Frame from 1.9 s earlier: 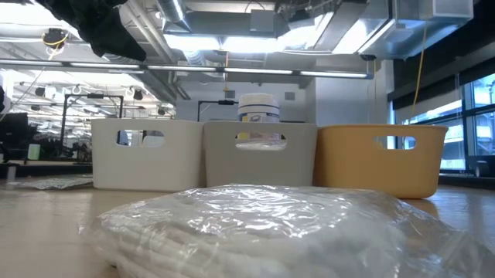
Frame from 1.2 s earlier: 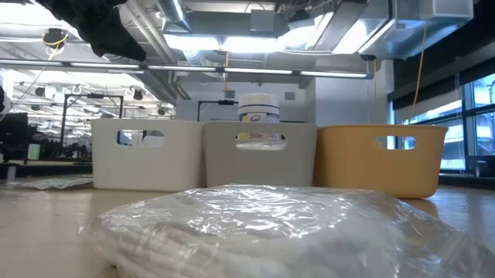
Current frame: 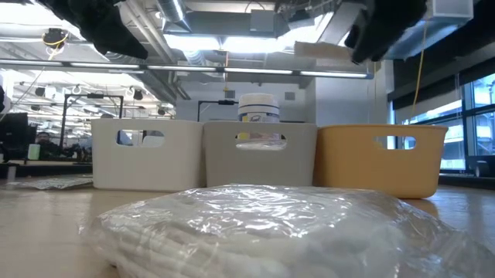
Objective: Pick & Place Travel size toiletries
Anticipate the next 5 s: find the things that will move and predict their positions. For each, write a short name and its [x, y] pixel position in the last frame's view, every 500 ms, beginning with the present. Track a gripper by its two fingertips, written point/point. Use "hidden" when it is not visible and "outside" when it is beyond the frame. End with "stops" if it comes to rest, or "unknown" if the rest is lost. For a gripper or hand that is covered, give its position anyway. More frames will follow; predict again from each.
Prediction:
flat white packet: [328, 52] [301, 35] [286, 22] [282, 15] [282, 15] [283, 16] [284, 17] [239, 44] [186, 81] [155, 108] [156, 129]
robot's left gripper: [146, 57]/[146, 54] [185, 30]/[183, 26] [231, 28]/[228, 39] [263, 1]/[262, 15] [271, 4]/[270, 17] [271, 9]/[270, 18] [271, 11]/[271, 12] [237, 32]/[237, 32] [175, 68]/[175, 68] [143, 98]/[143, 97] [155, 109]/[155, 109]
robot's right gripper: [354, 62]/[354, 62] [317, 61]/[317, 61] [307, 36]/[307, 36] [306, 27]/[306, 27] [311, 31]/[311, 31] [311, 32]/[311, 32] [311, 32]/[311, 32] [339, 59]/[332, 70] [353, 89]/[352, 93] stops

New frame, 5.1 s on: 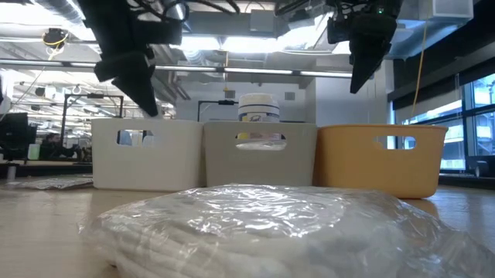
robot's left gripper: [155, 113]/[155, 113] [160, 123]/[160, 123] [162, 133]/[162, 134] [150, 136]/[143, 139] [147, 86]/[140, 77] [143, 37]/[135, 21] [153, 8]/outside [173, 30]/[144, 8] [165, 75]/[101, 56] [168, 190]/[83, 224] [161, 215]/[106, 244]
robot's right gripper: [353, 90]/[352, 93] [353, 90]/[352, 93] [353, 91]/[352, 93] [353, 91]/[352, 93] [354, 88]/[353, 92] [332, 55]/[329, 60] [333, 15]/[328, 19] [342, 26]/[339, 28] [338, 29]/[335, 32] [335, 27]/[333, 30] [334, 27]/[332, 29]

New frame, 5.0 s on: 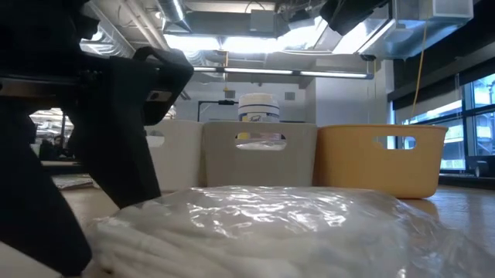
clear bag of cotton swabs: [285, 242] [274, 235] [263, 228] [263, 118] [271, 59] [264, 105] [260, 136] [258, 145] stops
robot's left gripper: [161, 215]/[106, 244] [141, 228]/[122, 238] [133, 233]/[130, 235] [173, 97]/[172, 97] [228, 57]/[228, 57] [234, 100]/[234, 100] [227, 132]/[227, 132] [228, 129]/[226, 131] [224, 69]/[221, 67] [171, 45]/[166, 40] [128, 72]/[126, 72]

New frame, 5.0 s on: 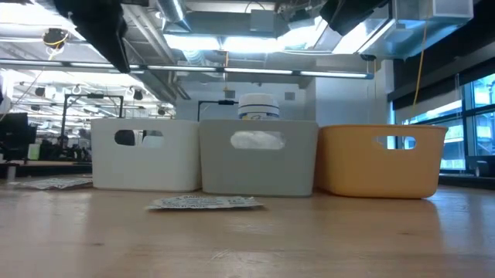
robot's left gripper: [128, 72]/[126, 72] [137, 89]/[137, 88] [122, 127]/[127, 126] [124, 144]/[129, 144] [122, 159]/[123, 160] [133, 162]/[133, 163] [126, 172]/[125, 174] [122, 173]/[121, 175] [121, 172]/[121, 175] [120, 179]/[120, 181] [123, 180]/[123, 180]

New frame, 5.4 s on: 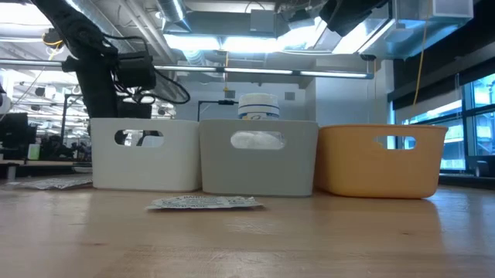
small white tube: [94, 170] [120, 141] [146, 112] [158, 129] hidden hidden hidden hidden hidden hidden hidden
robot's left gripper: [122, 169]/[122, 169] [133, 149]/[133, 149] [164, 100]/[164, 100] [184, 110]/[184, 110] [186, 130]/[186, 129] [178, 92]/[174, 86] [114, 72]/[109, 67] [12, 67]/[0, 62] outside outside outside

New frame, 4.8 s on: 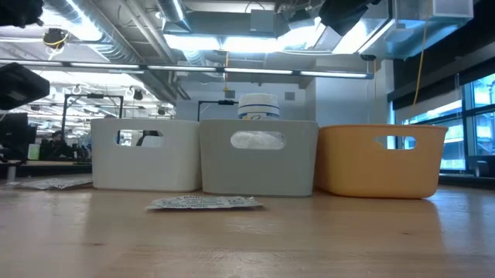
flat black pouch: hidden hidden hidden [3, 219] [9, 195] [24, 169] [81, 103] [160, 34] [236, 9] [241, 4] [241, 4]
robot's left gripper: outside outside outside outside outside outside [15, 151]/outside [131, 84]/[105, 54] [188, 51]/[175, 16] [221, 29]/outside [221, 30]/outside
robot's right gripper: [325, 22]/[323, 24] [322, 19]/[321, 21] [321, 18]/[319, 20] [321, 18]/[320, 20] [321, 17]/[320, 20] [318, 7]/[318, 7] [309, 82]/[309, 82] [308, 30]/[301, 29] [313, 7]/[283, 2] outside outside

